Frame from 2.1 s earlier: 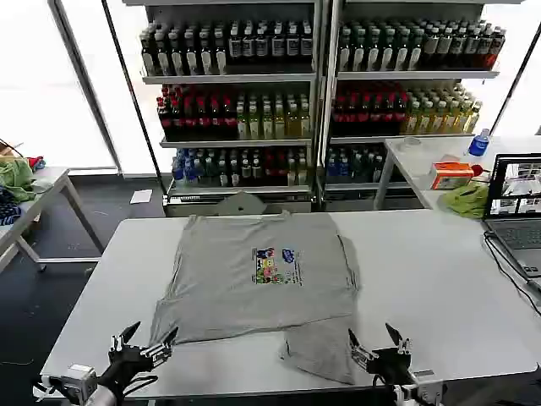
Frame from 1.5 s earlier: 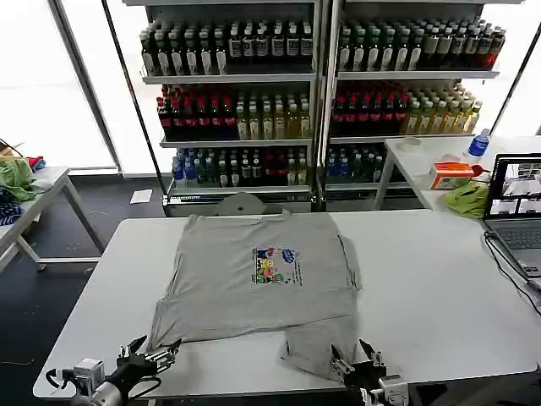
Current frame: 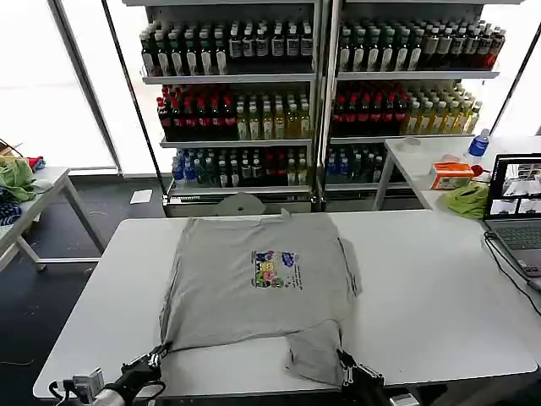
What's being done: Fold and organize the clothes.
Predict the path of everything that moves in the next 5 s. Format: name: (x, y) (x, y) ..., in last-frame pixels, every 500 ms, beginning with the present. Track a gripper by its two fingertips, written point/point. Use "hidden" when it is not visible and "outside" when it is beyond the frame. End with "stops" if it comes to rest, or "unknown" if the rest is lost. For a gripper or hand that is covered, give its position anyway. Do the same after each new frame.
grey printed shirt: (265, 285) (263, 300) (261, 294) (261, 277) (260, 271) (260, 270) (260, 270) (260, 270) (261, 272) (263, 279) (265, 289)
robot's left gripper: (170, 347)/(171, 347) (161, 361)/(161, 361) (156, 343)/(156, 343) (168, 306)/(168, 306) (163, 281)/(188, 283) (155, 278)/(181, 280) (153, 296)/(179, 298) (164, 304)/(182, 304) (177, 315)/(178, 315) (179, 323)/(179, 323) (178, 342)/(178, 342)
robot's right gripper: (340, 353)/(340, 353) (345, 367)/(345, 367) (342, 335)/(342, 335) (343, 291)/(343, 291) (315, 267)/(342, 263) (317, 266)/(343, 261) (337, 289)/(365, 285) (349, 303)/(349, 303) (350, 310)/(350, 310) (352, 313)/(352, 313) (356, 329)/(356, 329)

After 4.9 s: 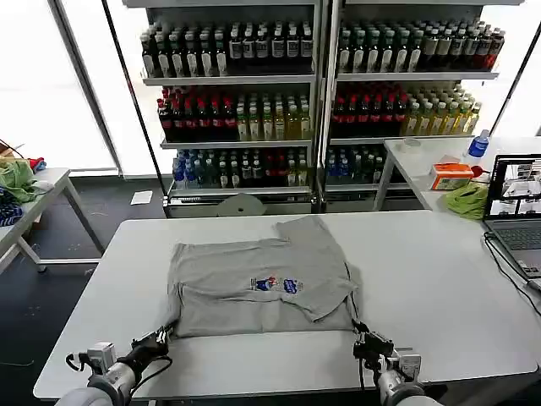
grey printed shirt: (265, 284) (263, 307) (261, 316) stops
robot's left gripper: (179, 337)/(180, 337) (153, 366)/(180, 365) (135, 369)/(166, 368) (111, 331)/(142, 332) (125, 297)/(153, 300) (143, 275)/(167, 277) (152, 269)/(175, 270) (162, 271)/(181, 272) (173, 277)/(173, 277) (179, 279)/(179, 279) (175, 272)/(175, 272)
robot's right gripper: (355, 324)/(355, 324) (345, 354)/(376, 350) (352, 342)/(384, 337) (344, 302)/(373, 293) (330, 265)/(356, 257) (320, 244)/(343, 237) (317, 239)/(338, 234) (316, 242)/(316, 242) (309, 245)/(309, 245) (306, 246)/(306, 246) (309, 240)/(309, 240)

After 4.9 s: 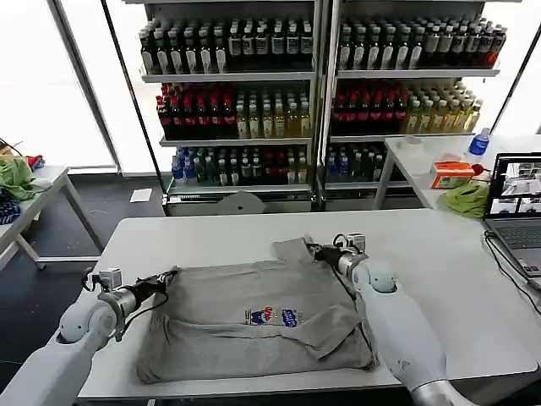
grey printed shirt: (260, 317) (259, 313) (260, 323) (261, 333) (262, 340) (262, 340) (262, 340) (261, 339) (259, 337) (230, 334) (169, 330)
robot's left gripper: (177, 274)/(177, 274) (171, 262)/(171, 262) (169, 267)/(169, 267) (168, 303)/(168, 303) (149, 336)/(176, 340) (129, 328)/(158, 329) (144, 336)/(168, 333) (164, 337)/(164, 337) (172, 336)/(172, 336) (141, 319)/(141, 319) (56, 310)/(57, 310)
robot's right gripper: (309, 243)/(309, 243) (316, 230)/(316, 230) (330, 243)/(330, 243) (345, 287)/(345, 287) (349, 300)/(376, 296) (362, 282)/(392, 274) (367, 279)/(397, 271) (369, 274)/(398, 267) (370, 270)/(399, 264) (367, 265)/(395, 259) (361, 265)/(390, 259)

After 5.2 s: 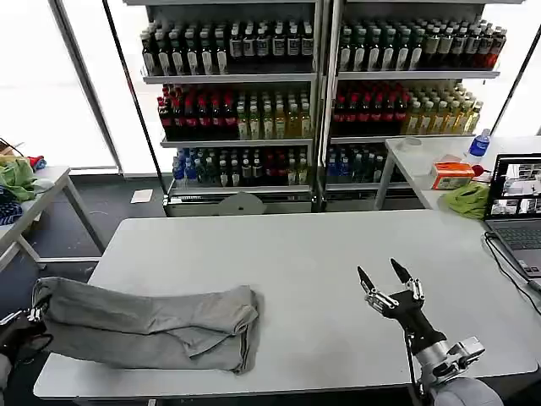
grey printed shirt: (148, 328) (180, 328) (196, 330) (199, 331) (199, 331) (199, 331) (199, 331) (202, 331) (161, 321) (110, 310) (79, 300)
robot's left gripper: (49, 299)/(49, 299) (140, 282)/(140, 282) (209, 296)/(210, 296) (222, 299)/(247, 299) (199, 283)/(225, 285) (154, 305)/(182, 306) (161, 322)/(161, 322) (169, 323)/(169, 323) (150, 317)/(150, 317) (57, 296)/(57, 296) (59, 271)/(60, 271)
robot's right gripper: (357, 266)/(386, 259) (359, 271)/(388, 264) (361, 279)/(390, 273) (363, 279)/(392, 273) (358, 278)/(386, 271) (359, 280)/(387, 274) (360, 281)/(388, 275) (361, 278)/(389, 271) (362, 271)/(390, 265) (364, 267)/(392, 261) (365, 267)/(393, 262)

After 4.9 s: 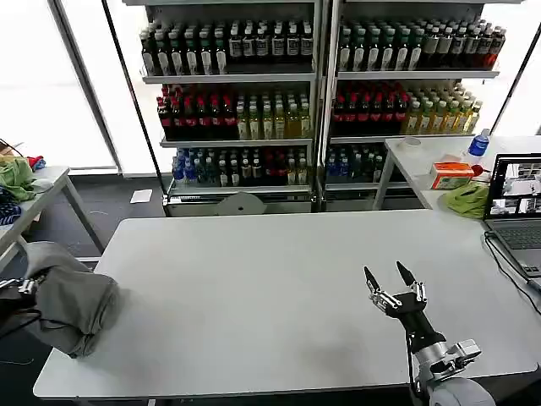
grey printed shirt: (69, 300) (134, 302) (197, 306) (211, 309) (211, 309) (211, 309) (211, 309) (208, 309) (213, 307) (249, 302) (285, 298)
robot's left gripper: (42, 271)/(42, 271) (163, 279)/(169, 279) (247, 281)/(271, 279) (236, 256)/(259, 253) (181, 245)/(206, 240) (161, 254)/(186, 248) (155, 259)/(181, 253) (152, 261)/(178, 255) (145, 258)/(171, 252) stops
robot's right gripper: (364, 266)/(392, 261) (370, 272)/(399, 268) (359, 280)/(387, 277) (312, 282)/(336, 279) (252, 297)/(273, 295) (246, 293)/(267, 292) (250, 294)/(272, 294) (250, 298)/(250, 298) (254, 291)/(254, 291) (276, 293)/(276, 293) (324, 289)/(324, 289)

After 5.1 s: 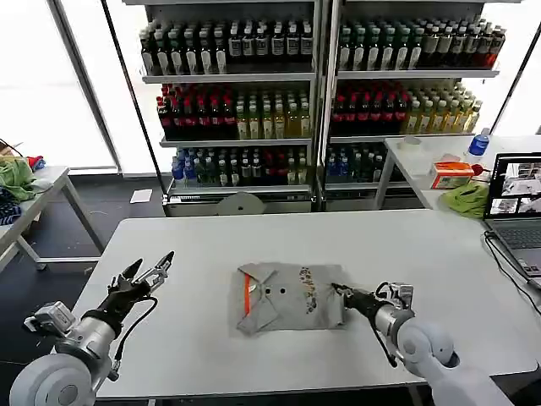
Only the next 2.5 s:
robot's left gripper: (147, 260)/(173, 253) (142, 261)/(169, 255) (143, 263)/(172, 260) (148, 272)/(183, 279) (138, 278)/(175, 286) (132, 278)/(169, 287)
robot's right gripper: (331, 286)/(331, 286) (339, 274)/(363, 270) (370, 256)/(397, 251) (388, 274)/(419, 269) (397, 288)/(430, 283) (407, 287)/(440, 282)

